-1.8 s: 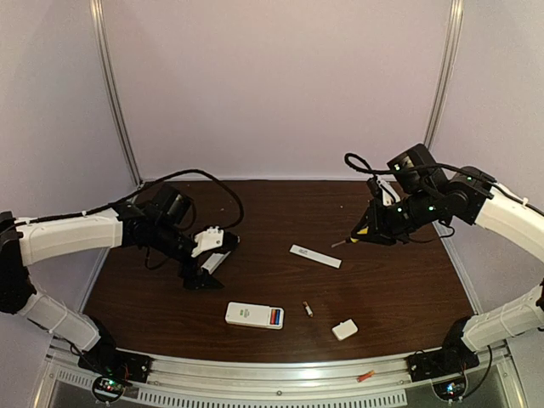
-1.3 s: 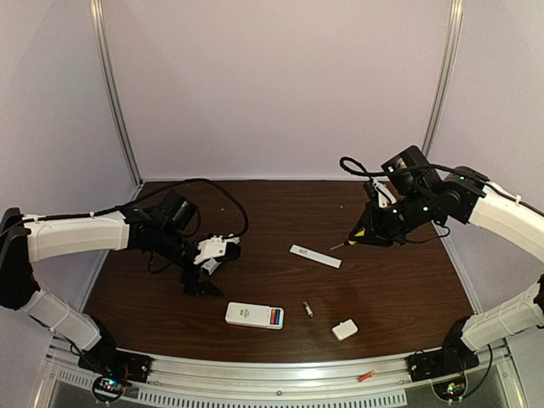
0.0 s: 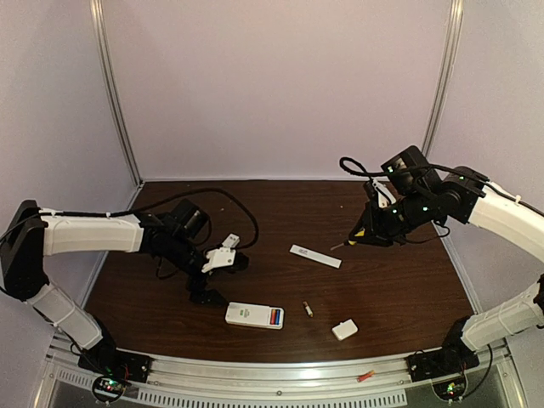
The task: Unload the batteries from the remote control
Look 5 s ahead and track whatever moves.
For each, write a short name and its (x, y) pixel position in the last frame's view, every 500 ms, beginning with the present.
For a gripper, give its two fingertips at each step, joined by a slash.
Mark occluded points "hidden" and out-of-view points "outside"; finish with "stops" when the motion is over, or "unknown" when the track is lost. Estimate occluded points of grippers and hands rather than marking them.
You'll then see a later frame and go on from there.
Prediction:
white remote control: (254, 315) (254, 315) (254, 315) (254, 315) (254, 315) (254, 315) (254, 315) (254, 315) (255, 315) (263, 314) (277, 310)
yellow-handled screwdriver: (351, 241) (352, 241) (352, 241) (354, 241) (355, 242) (358, 242) (358, 243) (358, 243) (358, 243) (359, 243) (363, 242)
left gripper: (229, 305)/(228, 284) (237, 322)/(239, 299) (240, 320)/(241, 299) (245, 314)/(246, 293) (255, 296)/(254, 279) (257, 300)/(255, 276) (252, 306)/(253, 282) (247, 318)/(250, 294) (246, 326)/(251, 302) (255, 324)/(260, 302) (270, 321)/(272, 299)
right gripper: (354, 241)/(348, 236) (354, 241)/(349, 236) (354, 241)/(349, 236) (357, 243)/(351, 238) (358, 243)/(353, 238) (360, 244)/(355, 238) (360, 244)/(355, 238) (360, 244)/(355, 239) (360, 244)/(355, 239) (362, 244)/(356, 239) (365, 243)/(360, 238)

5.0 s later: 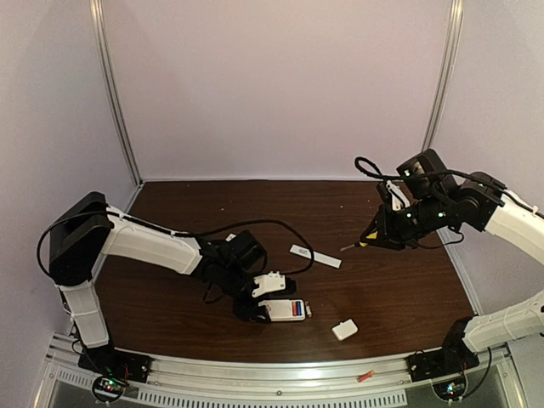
white remote control: (277, 310) (277, 309) (277, 309) (277, 309) (277, 309) (277, 309) (277, 309) (277, 309) (276, 306) (270, 297) (263, 281)
left gripper: (270, 321)/(272, 299) (273, 320)/(274, 298) (277, 287)/(271, 264) (265, 301)/(261, 277) (253, 315)/(251, 291) (256, 320)/(255, 295) (264, 322)/(264, 297) (271, 321)/(271, 298) (271, 316)/(270, 295) (265, 307)/(265, 286) (259, 292)/(258, 270)

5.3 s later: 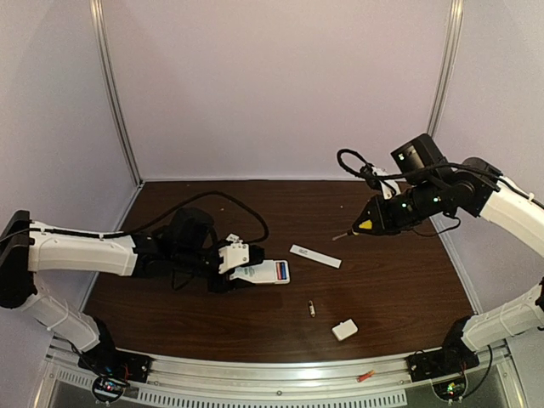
white remote control: (259, 273) (255, 276) (253, 281) (254, 288) (254, 290) stops
yellow-handled screwdriver: (356, 230) (341, 240) (324, 253) (308, 267) (305, 271) (303, 275) stops
left gripper: (255, 284)/(254, 262) (249, 287)/(252, 264) (245, 292)/(250, 269) (244, 298)/(252, 276) (243, 300)/(252, 278) stops
right gripper: (357, 233)/(352, 227) (342, 243)/(337, 237) (324, 256)/(321, 249) (308, 272)/(306, 263) (305, 275)/(303, 267) (303, 279)/(300, 271) stops

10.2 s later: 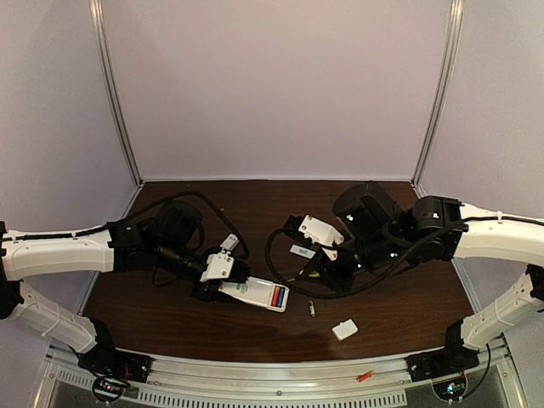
white remote control: (255, 292) (253, 292) (252, 293) (252, 293) (251, 296) (249, 299) (247, 301) (249, 293) (250, 289) stops
yellow-handled screwdriver: (306, 276) (305, 278) (306, 275) (305, 280) (303, 283) (301, 287) (298, 290) (296, 296) (300, 284) (302, 279) (303, 278)
left gripper: (243, 302)/(251, 278) (241, 302)/(248, 278) (240, 303)/(247, 280) (239, 303)/(247, 280) (238, 306)/(246, 282) (237, 309)/(246, 285) (236, 310)/(245, 287) (239, 304)/(247, 280) (240, 300)/(248, 276) stops
right gripper: (306, 280)/(303, 272) (305, 282)/(303, 274) (306, 280)/(304, 271) (305, 284)/(303, 275) (303, 287)/(301, 279) (301, 291)/(300, 282) (298, 294)/(296, 285) (295, 300)/(293, 291) (300, 289)/(298, 280) (302, 284)/(300, 275) (303, 282)/(301, 273)

